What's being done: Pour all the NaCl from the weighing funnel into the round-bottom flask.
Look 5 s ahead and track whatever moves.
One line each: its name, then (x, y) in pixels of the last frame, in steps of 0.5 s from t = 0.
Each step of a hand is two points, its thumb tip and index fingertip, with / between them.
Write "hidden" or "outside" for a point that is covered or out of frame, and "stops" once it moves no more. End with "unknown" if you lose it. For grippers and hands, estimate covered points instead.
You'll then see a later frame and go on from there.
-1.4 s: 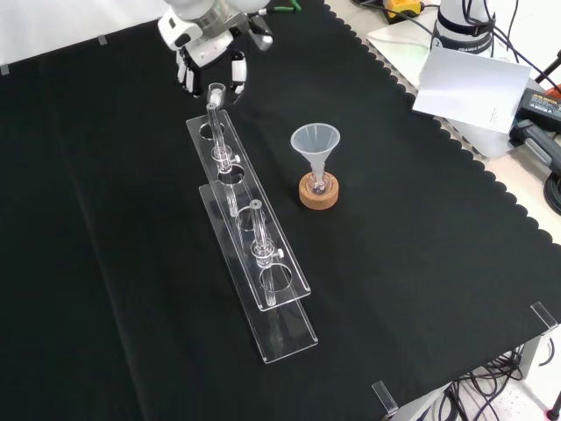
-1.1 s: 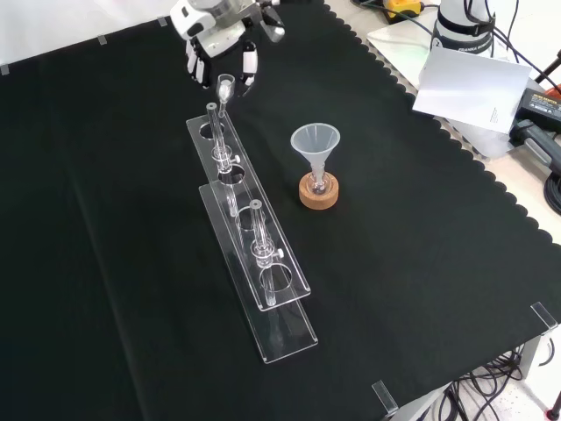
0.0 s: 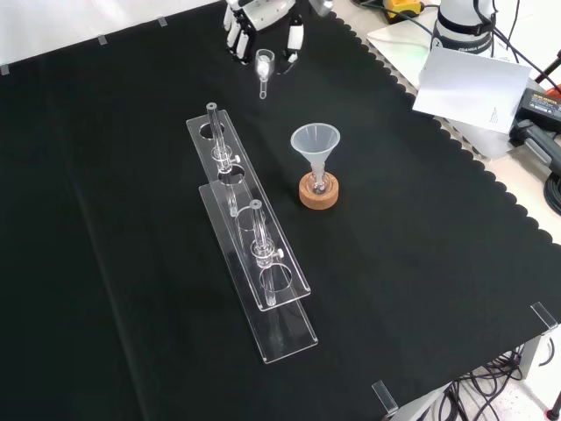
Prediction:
glass weighing funnel: (264, 70) (282, 71) (298, 74) (308, 82) (313, 91) (310, 93) (307, 95) (306, 95) (307, 96) stops
five-fingered robot hand: (280, 72)/(245, 62) (298, 73)/(263, 64) (314, 76)/(279, 68) (323, 82)/(289, 77) (328, 90)/(294, 87) (325, 91)/(291, 89) (322, 92)/(289, 91) (321, 91)/(288, 91) (322, 91)/(288, 93) (321, 91)/(289, 94) (324, 90)/(293, 93)

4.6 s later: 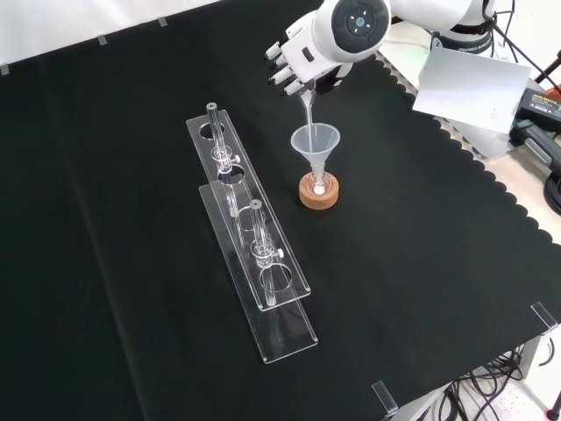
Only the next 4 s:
glass weighing funnel: (307, 96) (312, 96) (310, 95) (313, 100) (312, 101) (310, 100) (308, 97) (308, 94) (300, 80)
five-fingered robot hand: (321, 90)/(289, 94) (325, 90)/(294, 93) (324, 89)/(292, 92) (326, 92)/(295, 99) (325, 93)/(295, 102) (324, 92)/(293, 100) (323, 91)/(291, 96) (323, 89)/(289, 91) (317, 80)/(282, 75)

